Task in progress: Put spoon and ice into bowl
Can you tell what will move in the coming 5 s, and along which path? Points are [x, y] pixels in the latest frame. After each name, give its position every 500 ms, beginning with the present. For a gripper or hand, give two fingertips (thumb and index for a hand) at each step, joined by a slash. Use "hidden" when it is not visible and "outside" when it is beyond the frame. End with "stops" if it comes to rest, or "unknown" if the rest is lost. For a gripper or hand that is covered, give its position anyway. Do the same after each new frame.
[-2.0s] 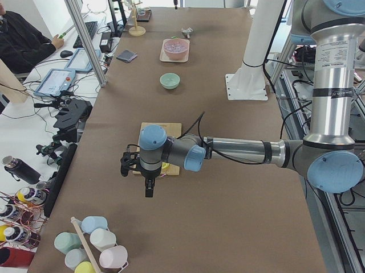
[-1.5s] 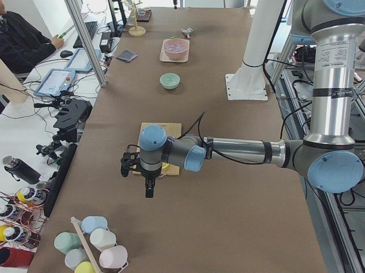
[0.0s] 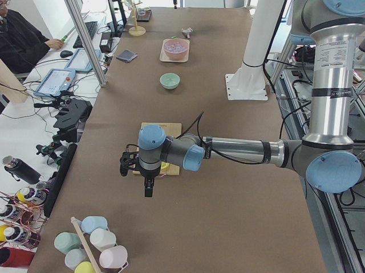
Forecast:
white spoon: hidden hidden [154, 135] [154, 135] [154, 135] [154, 135] [154, 135] [154, 134] [152, 127] [151, 120] [150, 109]
person's hand: [60, 40]/[64, 43] [53, 45]/[57, 43] [36, 56]/[35, 59] [46, 49]/[47, 53] [63, 39]/[66, 42] [64, 39]/[68, 42] stops
robot's left gripper: [148, 194]/[150, 174] [141, 180]/[145, 161] [138, 161]/[143, 144] [144, 138]/[149, 124] [154, 129]/[158, 117] [154, 137]/[159, 125] [156, 139]/[160, 129] [157, 138]/[159, 133] [158, 138]/[159, 135] [158, 134]/[159, 132] [153, 110]/[154, 108]
robot's right gripper: [176, 8]/[177, 4] [174, 8]/[175, 4] [170, 8]/[170, 4] [169, 9]/[169, 6] [167, 12]/[168, 9] [166, 14]/[167, 11] stops

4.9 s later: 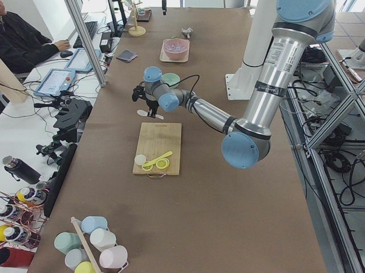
white spoon: [149, 114] [152, 92] [160, 80] [166, 77] [168, 77] [167, 79] [167, 80] [167, 81] stops
robot's left gripper: [154, 117]/[155, 115] [154, 95]/[156, 93] [163, 84]/[164, 82] [169, 79]/[171, 78] [170, 80]/[172, 79] [169, 82]/[171, 81] [170, 83]/[172, 82] stops
robot's right gripper: [164, 15]/[165, 11] [164, 15]/[166, 12] [166, 18]/[167, 15] [165, 19]/[167, 16] [166, 30]/[168, 26] [168, 42]/[169, 36] [165, 47]/[165, 42] [165, 47]/[166, 42] [167, 49]/[168, 44] stops

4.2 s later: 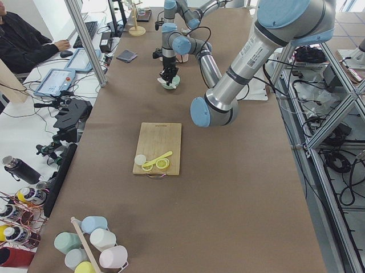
white spoon: [166, 83] [166, 83] [166, 83] [165, 82] [168, 83] [170, 83] [172, 81] [173, 79] [173, 81] stops
robot's left gripper: [168, 86]/[170, 85] [168, 85]/[170, 84] [168, 85]/[170, 84] [167, 85]/[169, 85] [167, 85]/[169, 85] [172, 86]/[174, 86] [176, 85]/[177, 84] [173, 81]/[175, 81] [171, 77]/[173, 77] [166, 77]/[175, 75] [155, 82]/[164, 79]
robot's right gripper: [167, 49]/[168, 44] [168, 50]/[169, 45] [168, 49]/[169, 46] [168, 48]/[168, 47] [169, 43]/[169, 42] [169, 41]/[169, 39] [168, 41]/[169, 40] [168, 42]/[168, 40] [168, 42]/[168, 40] [168, 42]/[168, 40] [165, 43]/[165, 41]

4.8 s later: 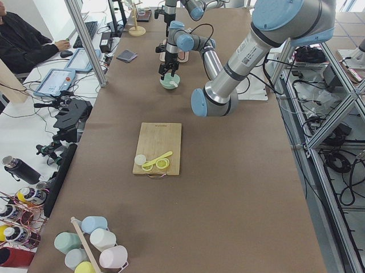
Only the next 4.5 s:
clear ice cube: hidden hidden hidden [168, 74] [167, 80] [167, 83] stops
robot's left gripper: [162, 80]/[172, 77] [144, 82]/[153, 78] [129, 87]/[138, 81] [124, 91]/[133, 84] [123, 96]/[132, 88] [116, 118]/[126, 106] [125, 152]/[131, 135] [138, 174]/[141, 154] [139, 176]/[142, 156] [149, 199]/[149, 178]
robot's right gripper: [167, 42]/[167, 40] [163, 49]/[164, 47] [164, 65]/[165, 64] [165, 72]/[166, 70] [161, 64]/[163, 59] [160, 36]/[161, 29] [165, 16]/[165, 11] [172, 7]/[172, 2] [176, 4]/outside [176, 4]/outside

